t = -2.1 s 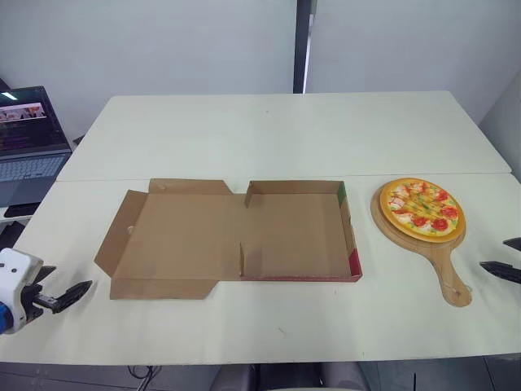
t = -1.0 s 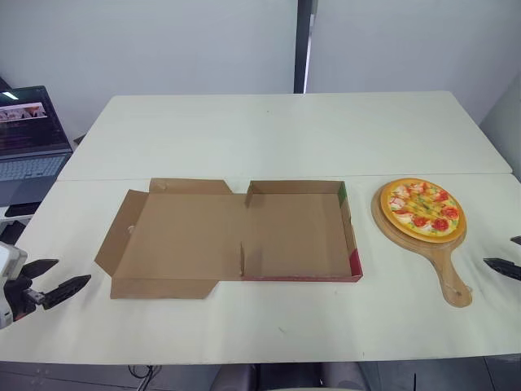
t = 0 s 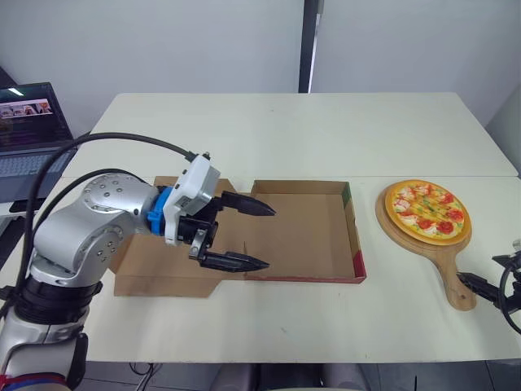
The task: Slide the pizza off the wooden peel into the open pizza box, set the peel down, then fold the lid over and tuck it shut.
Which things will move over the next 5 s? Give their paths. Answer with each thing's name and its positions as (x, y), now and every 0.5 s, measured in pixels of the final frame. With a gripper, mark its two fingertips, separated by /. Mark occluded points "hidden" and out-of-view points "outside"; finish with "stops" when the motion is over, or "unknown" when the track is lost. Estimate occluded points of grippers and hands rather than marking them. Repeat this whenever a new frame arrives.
toy pizza: (427, 212) (426, 212) (419, 204) (406, 185) (392, 166) (362, 169) (337, 179) (322, 200) (301, 230) (295, 240) (296, 239)
wooden pizza peel: (425, 230) (424, 229) (419, 221) (409, 201) (398, 181) (371, 182) (348, 189) (352, 182) (363, 166) (394, 167) (421, 193)
left gripper: (276, 213)/(270, 266) (288, 220)/(282, 274) (286, 217)/(282, 270) (270, 206)/(271, 256) (255, 195)/(259, 241) (240, 193)/(248, 237) (231, 198)/(241, 240) (233, 201)/(241, 244) (236, 203)/(243, 247) (250, 201)/(257, 247) (277, 197)/(284, 247)
right gripper: (492, 258)/(457, 274) (464, 256)/(438, 266) (448, 247)/(430, 254) (445, 226)/(429, 236) (442, 206)/(429, 217) (423, 196)/(412, 212) (404, 193)/(396, 211) (406, 185)/(400, 203) (418, 170)/(412, 189) (446, 184)/(435, 200) (464, 222)/(448, 232)

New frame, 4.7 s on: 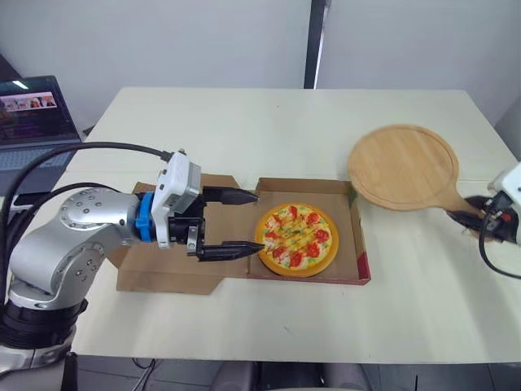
wooden pizza peel: (410, 173) (428, 205) (429, 218) stops
cardboard pizza box: (237, 232) (237, 232) (233, 233) (233, 232) (234, 231) (234, 231) (234, 231) (234, 231) (232, 229) (228, 220) (225, 209)
left gripper: (259, 198)/(265, 246) (289, 197)/(297, 247) (279, 188)/(293, 232) (199, 210)/(219, 229) (146, 250)/(160, 263) (134, 275)/(136, 300) (135, 271)/(137, 287) (137, 267)/(138, 275) (141, 269)/(142, 274) (140, 250)/(141, 254) (141, 223)/(142, 228)
right gripper: (461, 199)/(446, 212) (465, 237)/(449, 246) (474, 229)/(448, 246) (391, 186)/(375, 221) (321, 174)/(318, 217) (306, 182)/(307, 226) (305, 181)/(307, 225) (304, 180)/(307, 225) (306, 181)/(308, 224) (330, 167)/(328, 189) (347, 169)/(342, 176)

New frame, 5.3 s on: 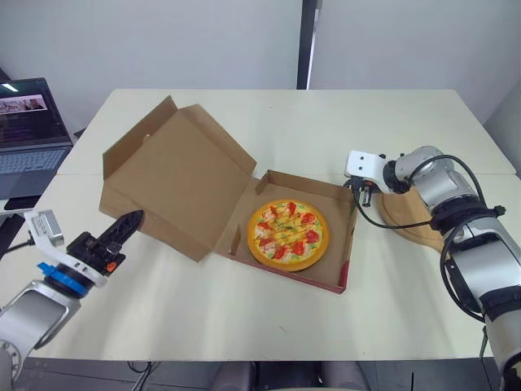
toy pizza: (287, 235) (267, 236) (265, 234) (263, 232) (260, 231) (272, 222) (296, 215) (302, 217) stops
wooden pizza peel: (428, 219) (424, 217) (423, 216) (422, 215) (421, 214) stops
cardboard pizza box: (225, 204) (253, 195) (252, 194) (251, 192) (250, 190) (267, 178) (303, 165) (317, 171) (317, 178) (319, 193) (318, 215)
left gripper: (143, 210)/(143, 214) (182, 165)/(182, 169) (183, 162)/(182, 165) (184, 158)/(183, 162) (185, 155)/(184, 158) (208, 138)/(206, 142) (246, 125)/(245, 128) (265, 124)/(264, 127) (264, 142)/(263, 145) (264, 157)/(263, 160) (263, 184)/(263, 188)
right gripper: (350, 181)/(344, 186) (350, 215)/(344, 219) (331, 184)/(325, 188) (312, 153)/(306, 156) (293, 122)/(287, 125) (320, 113)/(315, 116) (361, 109)/(357, 111) (379, 112)/(374, 116) (380, 134)/(374, 137) (379, 158)/(374, 161) (382, 199)/(376, 203)

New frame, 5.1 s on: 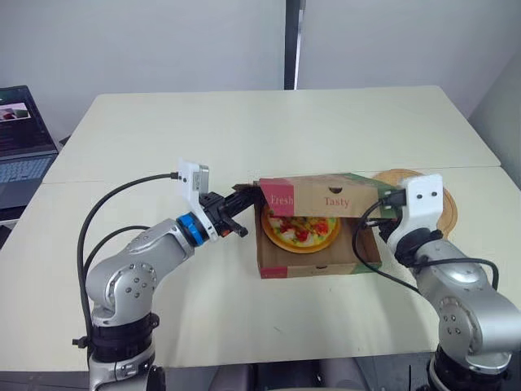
wooden pizza peel: (417, 214) (419, 216) (421, 219) (424, 220) (427, 222) stops
cardboard pizza box: (317, 219) (321, 221) (325, 223) (326, 224) (327, 226) (327, 226) (327, 225) (326, 223) (323, 220) (323, 217) (322, 215)
left gripper: (263, 190)/(263, 193) (265, 195)/(265, 198) (267, 200)/(267, 203) (247, 194)/(251, 199) (208, 182)/(221, 190) (230, 195)/(235, 205) (246, 194)/(250, 202) (262, 193)/(266, 199) (269, 184)/(271, 188) (270, 177)/(273, 181) (272, 173)/(274, 177)
right gripper: (383, 207)/(377, 212) (409, 190)/(402, 196) (436, 174)/(428, 180) (396, 174)/(394, 178) (370, 192)/(367, 195) (367, 191)/(365, 194) (366, 186)/(364, 189) (365, 182)/(363, 185) (362, 176)/(360, 179) (360, 174)/(359, 178) (359, 173)/(358, 176)

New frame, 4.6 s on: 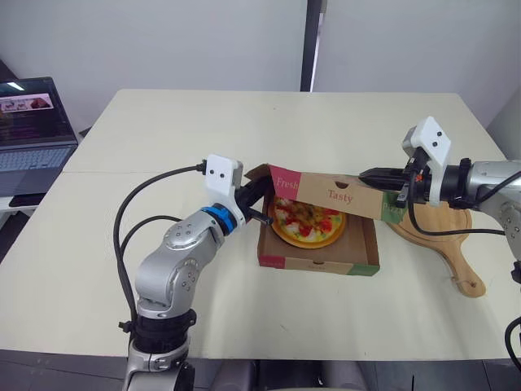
toy pizza: (308, 215) (308, 214) (307, 214) (305, 215) (306, 215) (308, 215) (308, 216) (308, 217) (308, 221) (307, 225) (306, 226)
cardboard pizza box: (322, 217) (322, 214) (322, 212) (323, 207) (324, 201) (326, 201) (329, 192) (329, 195) (328, 202) (327, 208) (327, 214)
left gripper: (270, 176)/(273, 180) (273, 173)/(274, 176) (271, 172)/(272, 175) (268, 168)/(269, 171) (267, 163)/(268, 166) (269, 163)/(270, 166) (277, 154)/(278, 157) (277, 162)/(279, 166) (272, 173)/(273, 176) (269, 178)/(270, 181) (268, 183)/(269, 187)
right gripper: (360, 173)/(358, 178) (359, 173)/(358, 176) (365, 156)/(364, 160) (398, 147)/(384, 158) (430, 155)/(398, 173) (396, 173)/(385, 178) (390, 164)/(383, 167) (386, 164)/(381, 166) (384, 169)/(379, 171) (383, 177)/(374, 182) (384, 187)/(369, 197)

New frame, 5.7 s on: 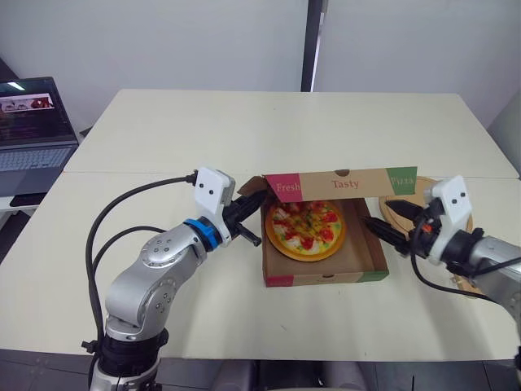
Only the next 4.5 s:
cardboard pizza box: (327, 222) (327, 225) (327, 228) (327, 231) stops
left gripper: (266, 191)/(268, 194) (251, 198)/(256, 207) (237, 206)/(245, 219) (229, 212)/(240, 229) (253, 213)/(260, 225) (276, 214)/(280, 221) (295, 215)/(296, 219) (298, 219)/(299, 224) (301, 224)/(301, 228) (304, 227)/(304, 231)
right gripper: (385, 202)/(361, 218) (379, 196)/(363, 207) (373, 189)/(365, 196) (370, 187)/(368, 190) (377, 201)/(375, 206) (384, 215)/(382, 221) (388, 226)/(386, 236) (380, 224)/(378, 245) (373, 221)/(370, 254) (367, 219)/(364, 261)

